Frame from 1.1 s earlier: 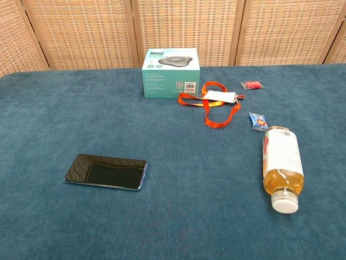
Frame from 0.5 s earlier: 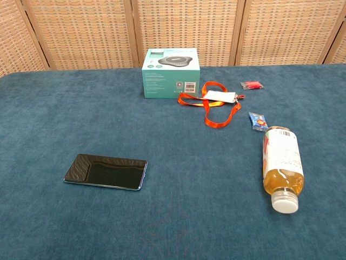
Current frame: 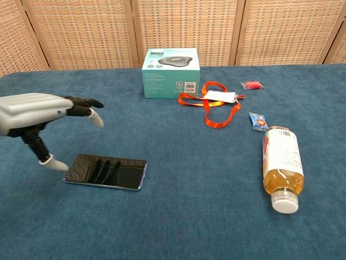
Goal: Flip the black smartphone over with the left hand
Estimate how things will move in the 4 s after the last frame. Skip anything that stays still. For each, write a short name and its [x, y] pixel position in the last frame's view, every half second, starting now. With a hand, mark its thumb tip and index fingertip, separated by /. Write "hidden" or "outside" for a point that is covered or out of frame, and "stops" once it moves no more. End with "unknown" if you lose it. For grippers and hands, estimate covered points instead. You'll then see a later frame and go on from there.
black smartphone with light blue back: [107, 171] [107, 171] [107, 171] [107, 171] [101, 170] [108, 164] [148, 137] [152, 129] [124, 146]
five-fingered robot hand: [67, 168]/[102, 126] [116, 181]/[144, 146] [125, 196]/[150, 160] [125, 193]/[146, 160] [114, 189]/[134, 158] [119, 181]/[139, 149] [152, 145]/[165, 108] [146, 129]/[154, 95] [97, 129]/[103, 87]

